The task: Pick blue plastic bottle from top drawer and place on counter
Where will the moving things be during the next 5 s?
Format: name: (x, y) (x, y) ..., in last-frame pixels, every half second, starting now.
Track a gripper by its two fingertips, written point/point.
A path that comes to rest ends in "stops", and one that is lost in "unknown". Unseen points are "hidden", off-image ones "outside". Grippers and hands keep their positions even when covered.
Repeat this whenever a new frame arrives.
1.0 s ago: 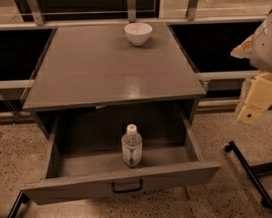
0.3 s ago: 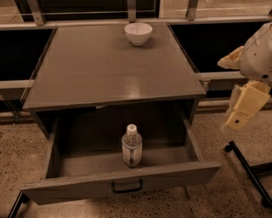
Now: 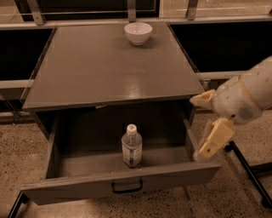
robot gripper: (190, 100)/(196, 158) (167, 111)/(169, 171) (148, 107)/(143, 168) (133, 101)/(118, 161) (132, 102)/(112, 160) (142, 101)/(119, 158) (158, 102)/(136, 152) (155, 103)/(134, 150) (147, 105)/(129, 152) (135, 113)/(122, 154) (122, 125)/(113, 150)

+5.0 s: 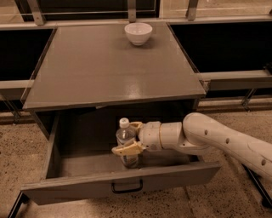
clear plastic bottle with white cap: (128, 144) (125, 139) (124, 123) (135, 83) (152, 44) (171, 36) (174, 39) (174, 46) (176, 55) (176, 55) (173, 56)
robot gripper: (122, 125)/(113, 150) (120, 120)/(110, 145) (120, 104)/(106, 131) (131, 58)/(115, 89) (152, 18)/(130, 46) (174, 11)/(152, 32) (178, 20)/(157, 33) (177, 31)/(159, 41) (178, 40)/(162, 50) (178, 40)/(162, 50) (178, 41)/(156, 52)

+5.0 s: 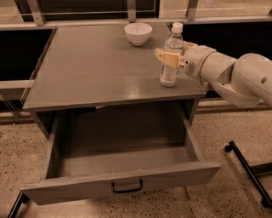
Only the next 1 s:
robot gripper: (178, 41)/(156, 52) (185, 37)/(150, 59) (191, 28)/(151, 60)

